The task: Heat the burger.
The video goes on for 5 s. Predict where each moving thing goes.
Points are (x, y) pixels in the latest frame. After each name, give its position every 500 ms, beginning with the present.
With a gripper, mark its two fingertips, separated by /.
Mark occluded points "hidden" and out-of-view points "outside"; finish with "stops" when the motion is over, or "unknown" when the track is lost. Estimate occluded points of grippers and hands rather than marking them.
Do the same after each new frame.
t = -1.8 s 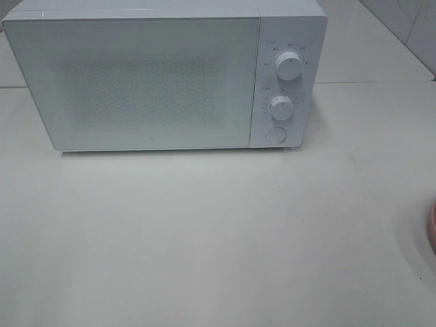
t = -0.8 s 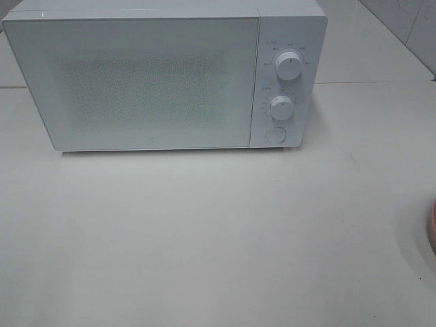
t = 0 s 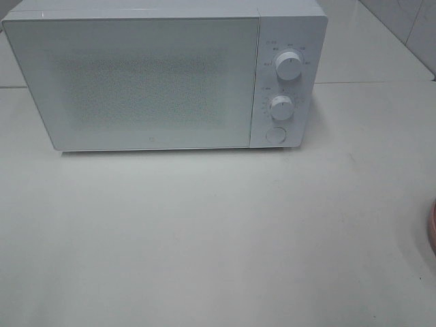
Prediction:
black robot gripper: outside outside outside outside outside (313, 131)/(318, 127) (287, 152)/(292, 148) (290, 142)/(295, 140) (297, 150)/(301, 153) (297, 160)/(299, 166) (285, 161)/(287, 168)

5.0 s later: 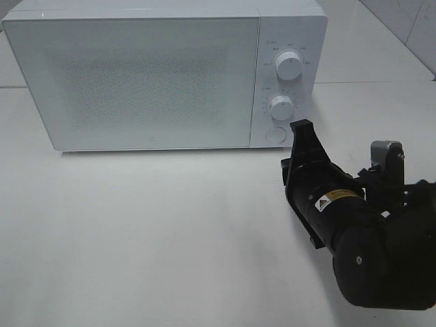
white microwave door: (138, 84) (138, 84) (138, 84) (138, 84) (138, 84) (138, 84) (133, 96) (125, 116) (94, 143) (65, 158) (65, 158)
black robot gripper: (285, 161)/(287, 168) (282, 146)/(283, 153) (277, 140)/(279, 145) (274, 134)/(276, 140) (276, 133)/(277, 139) (275, 132)/(276, 137) (274, 131)/(276, 137) (274, 131)/(275, 137) (274, 131)/(275, 137) (277, 138)/(278, 143) (281, 158)/(283, 163)

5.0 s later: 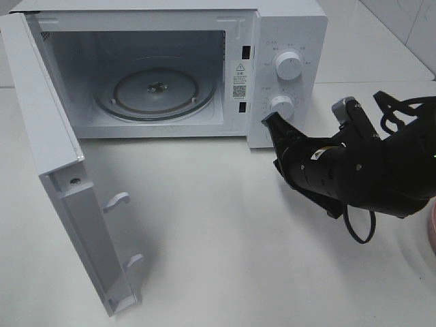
black robot gripper: (281, 158)/(283, 163) (302, 184)/(314, 187) (323, 201)/(344, 202) (349, 192)/(370, 187) (387, 197)/(406, 192) (415, 199)/(432, 194) (422, 224)/(435, 217) (418, 243)/(435, 234) (413, 250)/(435, 238) (406, 255)/(435, 243) (410, 258)/(435, 247)

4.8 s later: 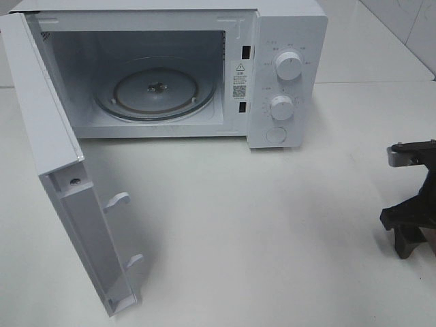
pink plate: (433, 228) hidden hidden hidden hidden hidden hidden hidden hidden (411, 189) (391, 191)
burger: hidden hidden hidden hidden hidden hidden hidden hidden hidden (420, 161) (392, 160)
black robot gripper: (403, 258)/(435, 245) (420, 257)/(435, 250) (434, 255)/(435, 252) (435, 248)/(435, 244) (435, 243)/(435, 238) (435, 235)/(435, 229) (435, 237)/(435, 229) (431, 230)/(432, 220) (427, 223)/(429, 211) (429, 216)/(431, 201) (420, 201)/(420, 185)

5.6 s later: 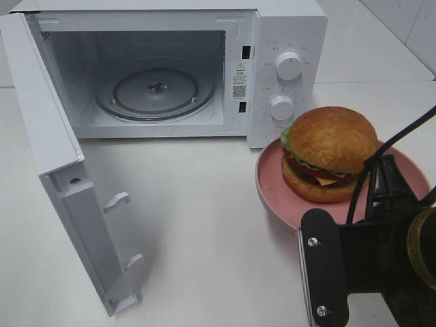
pink plate: (343, 189) (306, 187) (283, 183) (271, 178) (258, 173) (242, 178) (216, 156) (192, 145) (170, 138) (152, 125) (152, 110)
burger: (329, 155) (288, 153) (265, 149) (253, 144) (241, 139) (226, 149) (203, 128) (183, 118) (162, 111) (147, 99) (149, 84)
black robot gripper: (385, 178)/(385, 161) (346, 176)/(345, 159) (327, 168)/(325, 152) (320, 158)/(318, 141) (313, 147)/(311, 130) (288, 151)/(286, 135) (258, 130)/(256, 115) (231, 118)/(229, 104) (207, 110)/(205, 96) (187, 97)/(185, 85) (183, 83)/(181, 70)

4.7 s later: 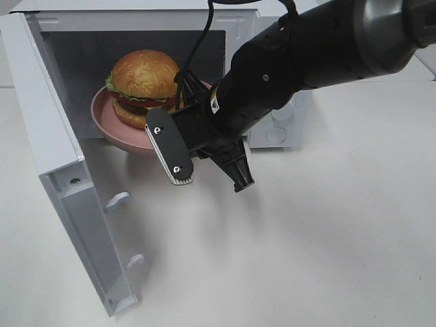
pink plate: (150, 116) (153, 106) (146, 94) (151, 92) (155, 91) (148, 93) (142, 95) stops
burger: (145, 90) (151, 80) (146, 67) (150, 66) (155, 65) (147, 68) (140, 70) stops
black robot gripper: (183, 89)/(181, 77) (183, 78)/(181, 66) (172, 67)/(170, 55) (175, 67)/(173, 56) (178, 67)/(176, 56) (172, 69)/(170, 54) (169, 75)/(166, 52) (175, 102)/(170, 45) (180, 117)/(179, 42) (184, 129)/(190, 38) (189, 142)/(213, 34)

